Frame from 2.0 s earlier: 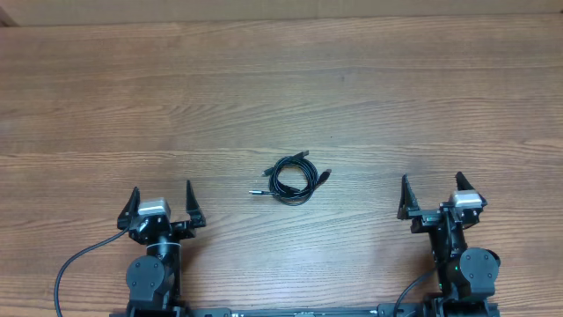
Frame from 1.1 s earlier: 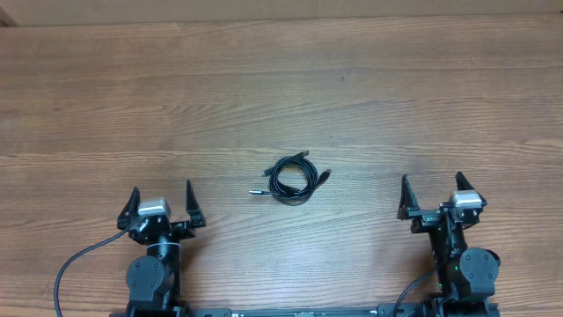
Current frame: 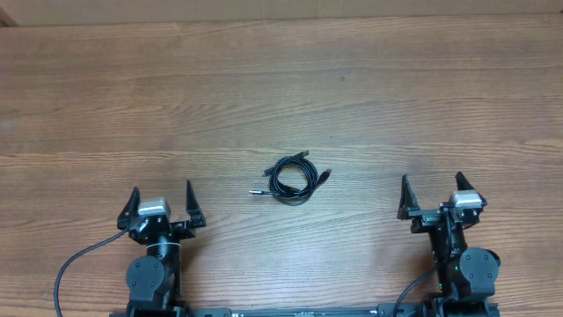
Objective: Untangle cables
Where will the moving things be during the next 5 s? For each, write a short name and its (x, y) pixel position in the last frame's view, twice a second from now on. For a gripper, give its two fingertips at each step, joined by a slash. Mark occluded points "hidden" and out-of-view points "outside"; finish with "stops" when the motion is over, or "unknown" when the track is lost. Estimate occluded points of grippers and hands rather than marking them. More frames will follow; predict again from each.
robot's left gripper: (139, 189)/(187, 182) (139, 189)/(187, 182) (139, 189)/(187, 182) (177, 178)/(218, 185) (162, 167)/(213, 189) (189, 159)/(233, 165) (212, 175)/(259, 176) (233, 166)/(277, 169) (256, 178)/(283, 180) (262, 179)/(279, 179) (262, 179)/(276, 178)

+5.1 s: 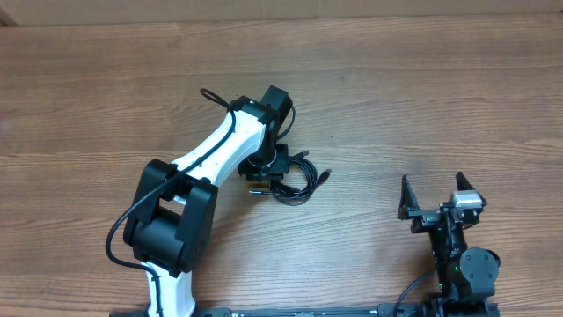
tangled black cables: (293, 179) (291, 179) (288, 180) (283, 172) (274, 149) (286, 142) (289, 150) (306, 154) (333, 162) (340, 168) (323, 185)
robot's left gripper: (263, 178)/(275, 178) (263, 175)/(277, 175) (270, 175)/(271, 175) (272, 160)/(272, 160) (280, 121)/(280, 121) (285, 119)/(285, 119) (292, 127)/(292, 127) (316, 133)/(316, 133) (344, 136)/(344, 136) (354, 131)/(354, 131) (314, 115)/(314, 115)
robot's right gripper: (406, 178)/(455, 174) (406, 178)/(455, 174) (406, 178)/(455, 174) (406, 178)/(455, 174) (406, 178)/(455, 174) (362, 211)/(399, 178) (372, 220)/(408, 177) (375, 205)/(397, 170) (393, 147)/(403, 152) (357, 147)/(365, 160) (366, 154)/(376, 162)

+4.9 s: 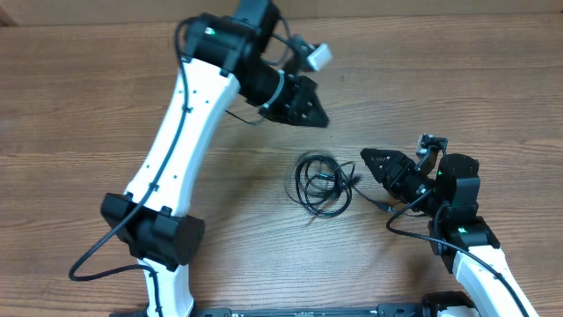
tangled black cables: (325, 185) (319, 185) (319, 185) (319, 185) (319, 183) (323, 174) (338, 171) (345, 172) (345, 178) stops
robot's left gripper: (326, 121)/(326, 121) (289, 123)/(299, 123) (272, 153)/(304, 161) (298, 163)/(324, 177) (307, 170)/(308, 171) (333, 135)/(333, 135) (355, 127)/(356, 127) (375, 117)/(375, 117) (297, 75)/(297, 75) (279, 108)/(303, 114) (265, 114)/(305, 119)
robot's right gripper: (364, 154)/(373, 163) (359, 142)/(375, 153) (365, 144)/(382, 160) (376, 147)/(393, 166) (376, 147)/(393, 166) (370, 151)/(385, 170) (366, 145)/(377, 157) (371, 152)/(382, 170) (384, 160)/(400, 181) (382, 144)/(394, 162) (382, 135)/(389, 153)

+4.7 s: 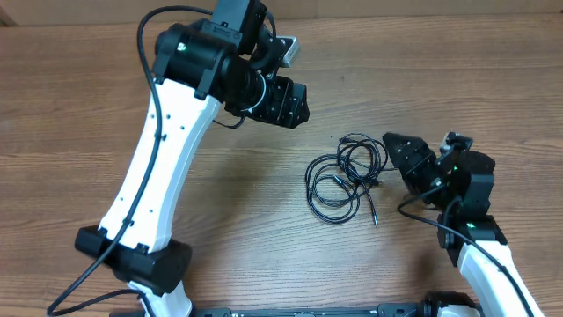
tangled black cables: (345, 178) (345, 178) (345, 178) (345, 178) (344, 178) (337, 165) (332, 157) (333, 162) (329, 166) (316, 160) (299, 147)
robot's left gripper: (271, 109)/(305, 115) (264, 113)/(305, 119) (264, 113)/(306, 119) (263, 113)/(306, 119) (263, 113)/(307, 119) (262, 112)/(307, 118) (262, 112)/(308, 117) (287, 119)/(326, 123) (303, 142)/(322, 144) (259, 143)/(259, 143) (228, 135)/(228, 135)
robot's right gripper: (386, 138)/(398, 157) (370, 139)/(376, 159) (369, 123)/(373, 144) (366, 122)/(369, 139) (356, 124)/(360, 138) (347, 105)/(347, 105) (349, 102)/(349, 102) (346, 105)/(346, 105) (344, 104)/(344, 104) (339, 107)/(339, 107) (358, 87)/(358, 87)

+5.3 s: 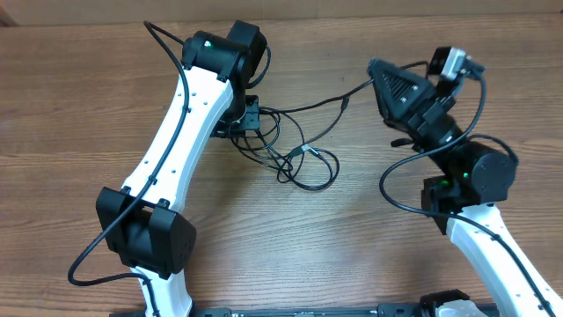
tangled black cables: (296, 144) (303, 137) (310, 129) (314, 128) (313, 127) (312, 130) (311, 141) (316, 149) (319, 153) (315, 156) (312, 153)
robot's left gripper: (230, 135)/(232, 135) (228, 137)/(240, 136) (223, 137)/(249, 135) (220, 134)/(261, 131) (219, 133)/(261, 129) (209, 130)/(255, 127) (206, 128)/(253, 127) (238, 132)/(270, 131) (232, 128)/(251, 125) (248, 125)/(261, 123) (276, 118)/(288, 115)
robot's right gripper: (376, 60)/(376, 60) (413, 1)/(413, 1) outside outside outside outside outside (497, 28)/(497, 28) (484, 93)/(484, 93) (448, 86)/(470, 100) (349, 109)/(379, 107)

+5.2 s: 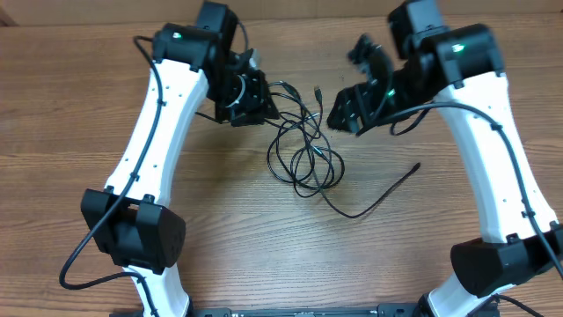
robot's left gripper: (263, 119)/(275, 114) (258, 117)/(270, 111) (276, 116)/(286, 108) (279, 115)/(289, 107) (265, 117)/(276, 110) (239, 118)/(252, 112) (234, 120)/(247, 115) (272, 100)/(283, 96) (274, 103)/(285, 97) (261, 109)/(273, 103) (267, 112)/(278, 105)
robot's right gripper: (331, 128)/(359, 120) (294, 162)/(317, 146) (289, 155)/(310, 139) (293, 136)/(312, 125) (305, 132)/(305, 132) (323, 107)/(323, 107) (347, 103)/(352, 98) (332, 104)/(359, 95) (304, 98)/(330, 90) (303, 85)/(319, 80) (303, 86)/(315, 80)

